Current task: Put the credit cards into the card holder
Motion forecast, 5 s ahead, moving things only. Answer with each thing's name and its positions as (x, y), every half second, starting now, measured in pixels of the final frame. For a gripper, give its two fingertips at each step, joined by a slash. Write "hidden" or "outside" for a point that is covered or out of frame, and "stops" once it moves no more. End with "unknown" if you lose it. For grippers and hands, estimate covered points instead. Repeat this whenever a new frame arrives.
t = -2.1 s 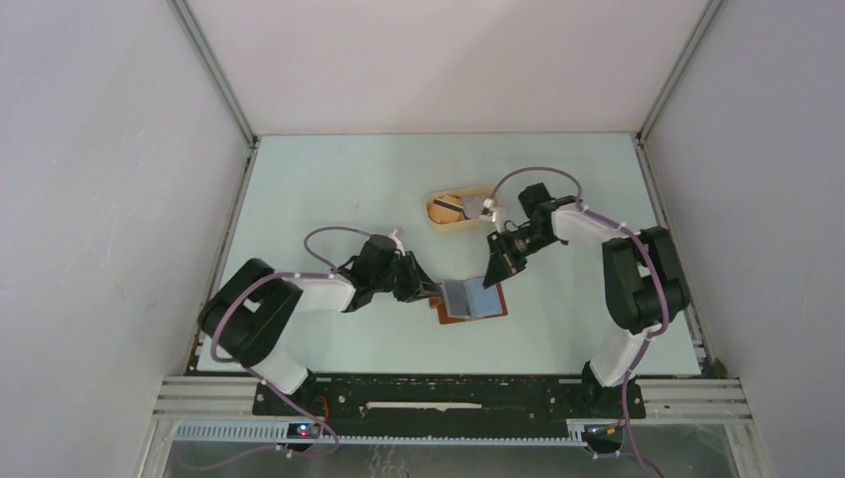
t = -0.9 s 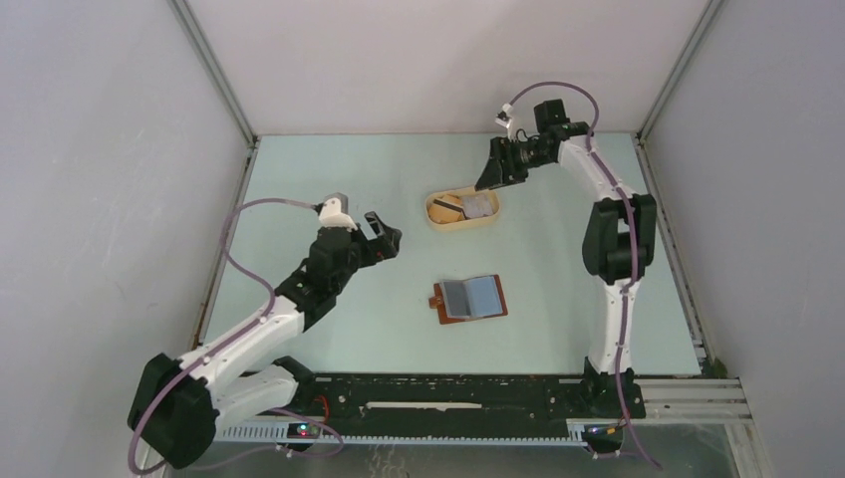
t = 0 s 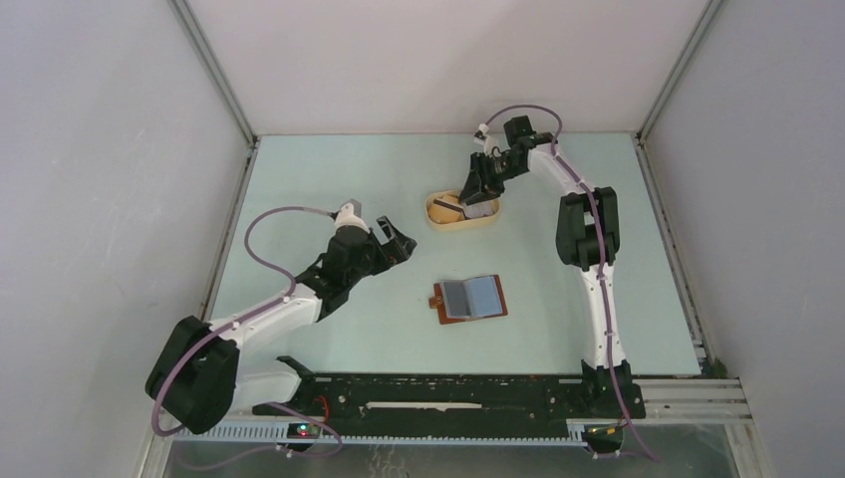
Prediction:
orange card with black stripe: (448, 210) (448, 210) (448, 210) (448, 210) (448, 210) (448, 210) (448, 209) (448, 208) (463, 202) (484, 221) (488, 233)
robot's left gripper: (385, 254)/(412, 241) (387, 255)/(413, 243) (386, 255)/(413, 243) (386, 255)/(413, 243) (386, 255)/(413, 243) (386, 256)/(413, 244) (386, 256)/(413, 244) (386, 255)/(413, 243) (402, 243)/(422, 232) (433, 230)/(441, 221) (467, 238)/(472, 233)
robot's right gripper: (460, 201)/(467, 203) (458, 206)/(464, 208) (458, 207)/(464, 209) (458, 207)/(464, 209) (462, 207)/(468, 208) (459, 205)/(465, 207) (456, 207)/(461, 208) (460, 207)/(460, 207) (480, 190)/(480, 190) (505, 225)/(505, 225) (514, 241)/(514, 241)

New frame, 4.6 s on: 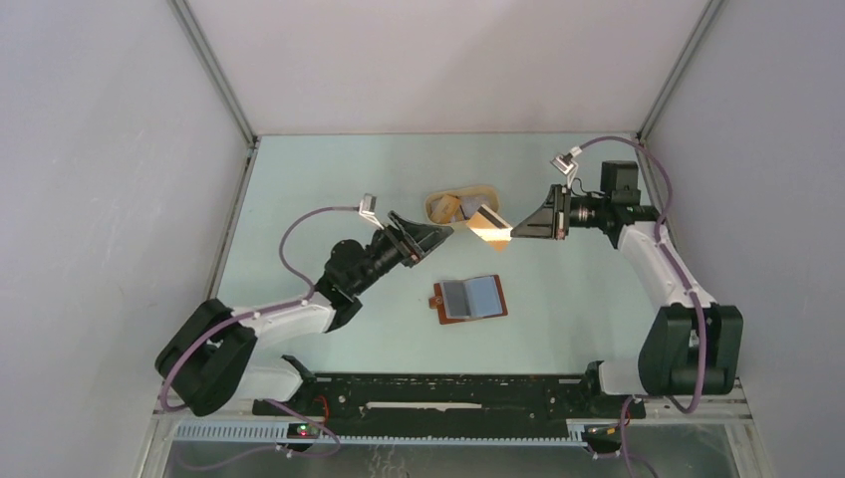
orange card with black stripe: (490, 227) (488, 235) (486, 243) (487, 255) (488, 274) (488, 289) (487, 297) (483, 296) (479, 295) (475, 295) (472, 297)
robot's left gripper: (443, 235)/(451, 227) (472, 236)/(475, 233) (478, 237)/(478, 237) (479, 254)/(479, 254) (487, 271)/(487, 271) (489, 279)/(489, 279) (472, 271)/(480, 276) (459, 285)/(459, 285) (448, 303)/(448, 303) stops
robot's right gripper: (511, 232)/(511, 232) (513, 241)/(513, 241) (505, 247)/(505, 247) (507, 249)/(509, 240) (499, 270)/(499, 261) (497, 268)/(497, 268) (499, 278)/(499, 278) (496, 270)/(496, 270) (487, 274)/(487, 274) (486, 278)/(486, 278) (482, 282)/(482, 282)

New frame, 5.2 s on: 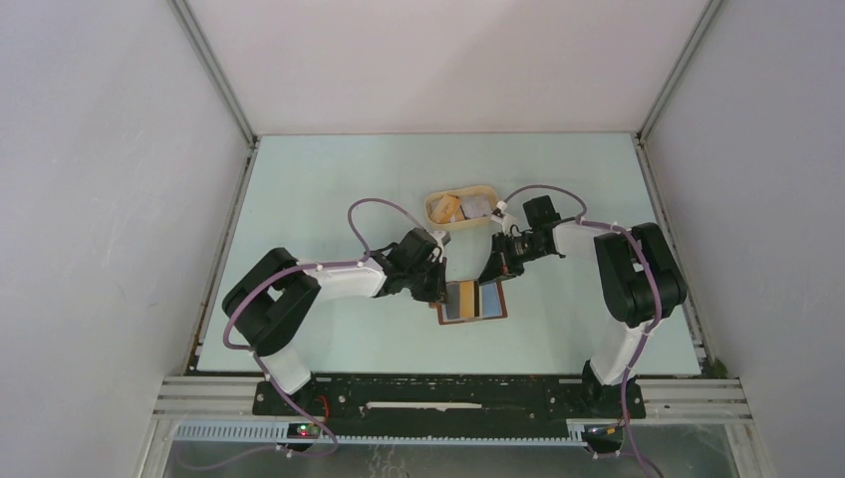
robot's right gripper: (478, 282)/(478, 282) (480, 285)/(480, 285) (473, 287)/(473, 287) (472, 287)/(475, 288) (478, 282)/(484, 281) (477, 293)/(478, 293) (475, 301)/(479, 301) (473, 303)/(477, 304) (469, 303)/(473, 304) (467, 301)/(470, 302) (485, 284)/(490, 284)

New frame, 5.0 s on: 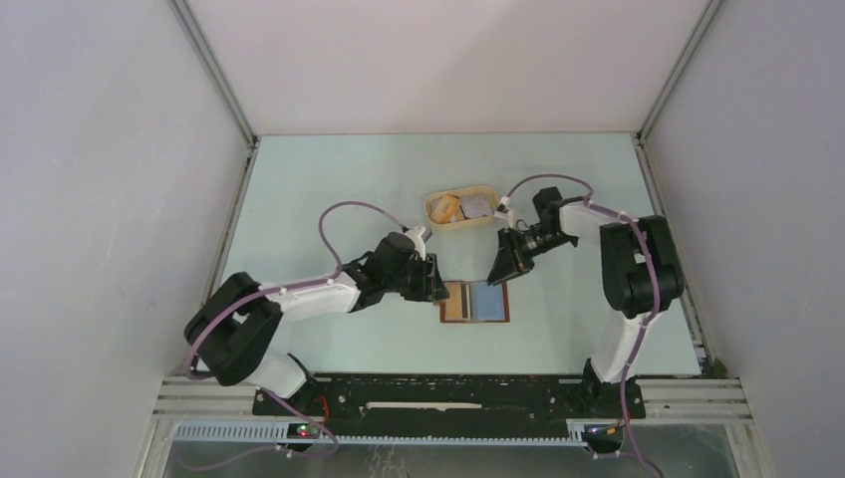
robot's left gripper: (436, 293)/(448, 294) (412, 252)/(428, 254) (374, 239)/(403, 237) (378, 246)/(408, 241) stops
robot's right gripper: (488, 282)/(492, 282) (510, 231)/(514, 229) (491, 168)/(497, 164) (462, 185)/(471, 185) (458, 193)/(468, 196) (451, 197)/(460, 201) (448, 201)/(456, 206) (447, 201)/(451, 205) (443, 203)/(447, 206) (447, 200)/(452, 204) (454, 197)/(458, 201)

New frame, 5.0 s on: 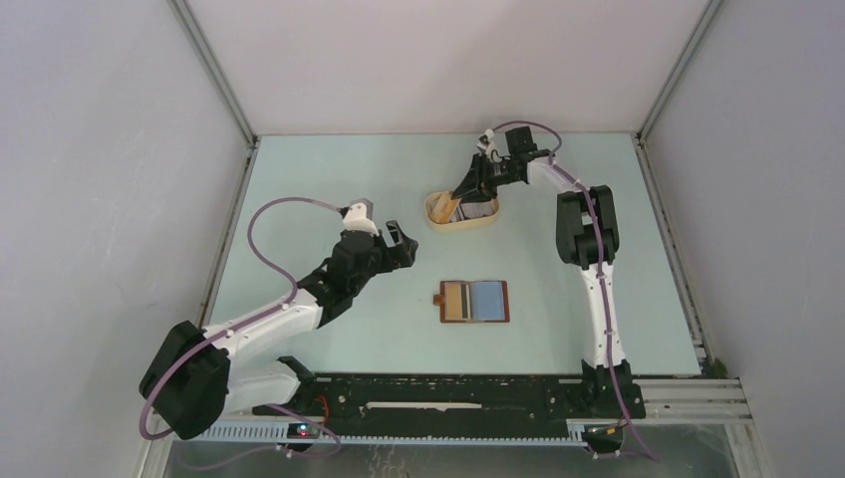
white credit card: (452, 211) (453, 210) (452, 211) (452, 211) (452, 210) (453, 208) (454, 207) (466, 197) (491, 198) (500, 233) (493, 283)
robot's left gripper: (385, 247)/(414, 242) (384, 247)/(414, 242) (384, 247)/(414, 242) (384, 250)/(413, 245) (385, 251)/(414, 246) (386, 248)/(416, 243) (386, 248)/(416, 243) (386, 248)/(416, 243) (402, 239)/(428, 235) (448, 246)/(463, 249) (481, 274)/(489, 280)
robot's right gripper: (454, 197)/(458, 200) (456, 195)/(459, 199) (441, 202)/(446, 206) (436, 208)/(442, 213) (447, 203)/(451, 207) (458, 197)/(462, 201) (464, 200)/(464, 200) (478, 187)/(478, 187) (509, 179)/(509, 179) (516, 247)/(516, 247) (505, 270)/(505, 270)

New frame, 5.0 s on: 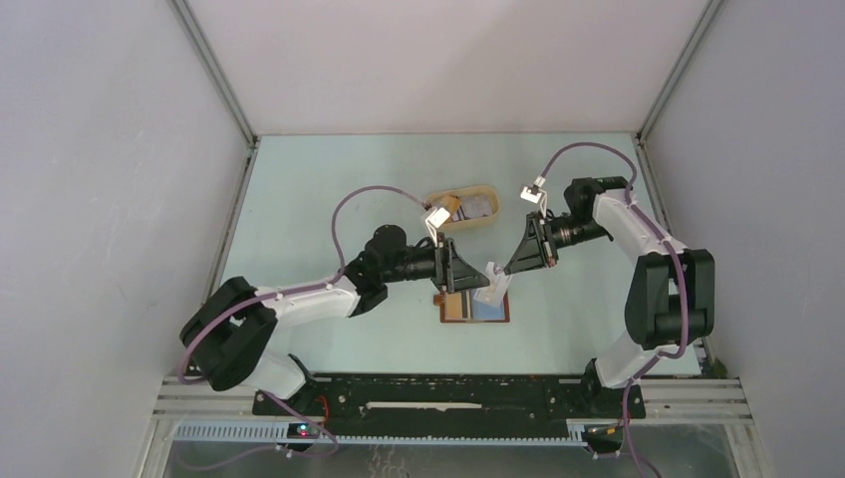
white credit card: (492, 287) (487, 299) (477, 300) (467, 289) (464, 294) (463, 298) (463, 298) (466, 298) (466, 301) (470, 302) (474, 302)
robot's left gripper: (481, 275)/(489, 281) (493, 285)/(493, 285) (471, 292)/(471, 292) (461, 275)/(461, 275) (459, 281)/(459, 281) (457, 285)/(457, 285) (460, 286)/(460, 286) (462, 284)/(462, 284) (463, 290)/(463, 290) stops
robot's right gripper: (505, 271)/(505, 271) (502, 281)/(502, 281) (522, 271)/(523, 267) (504, 292)/(505, 290) (496, 298)/(496, 297) stops

